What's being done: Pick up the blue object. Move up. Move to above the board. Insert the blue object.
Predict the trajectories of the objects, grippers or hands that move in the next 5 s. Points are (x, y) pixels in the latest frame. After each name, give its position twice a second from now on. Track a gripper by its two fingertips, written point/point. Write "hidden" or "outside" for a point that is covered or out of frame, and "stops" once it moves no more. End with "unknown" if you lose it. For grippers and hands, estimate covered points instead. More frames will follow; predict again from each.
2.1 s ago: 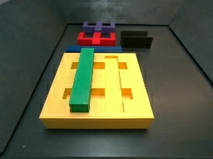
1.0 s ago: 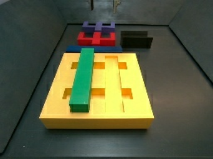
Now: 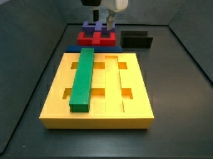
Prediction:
robot gripper: (96, 21)/(110, 30) (99, 26)/(106, 37) (101, 35)/(102, 47) (93, 42)/(92, 55) (88, 44)/(86, 57) (83, 46)/(80, 59) (80, 47)/(78, 60) (82, 47)/(79, 60) (82, 49)/(80, 60) (81, 52)/(80, 58) (80, 52)/(79, 57)

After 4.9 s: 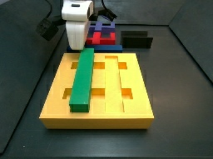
blue rectangular bar: (95, 51) (92, 51) (92, 53) (89, 25) hidden hidden hidden hidden hidden hidden hidden
robot gripper: (81, 52)/(80, 57) (78, 52)/(77, 57) (77, 54)/(76, 59) (75, 28)/(74, 31) outside outside outside outside outside outside outside

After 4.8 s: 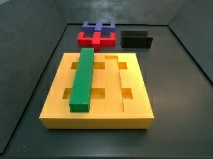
blue rectangular bar: hidden hidden (110, 24) (115, 52) (121, 67) (119, 72) (117, 78) (116, 81) (115, 80) stops
robot gripper: outside outside (96, 28)/(125, 28) (103, 60)/(128, 59) (110, 75)/(132, 75) (109, 81)/(130, 81) (108, 87)/(128, 87) (107, 91)/(126, 91) (106, 90)/(126, 90) stops

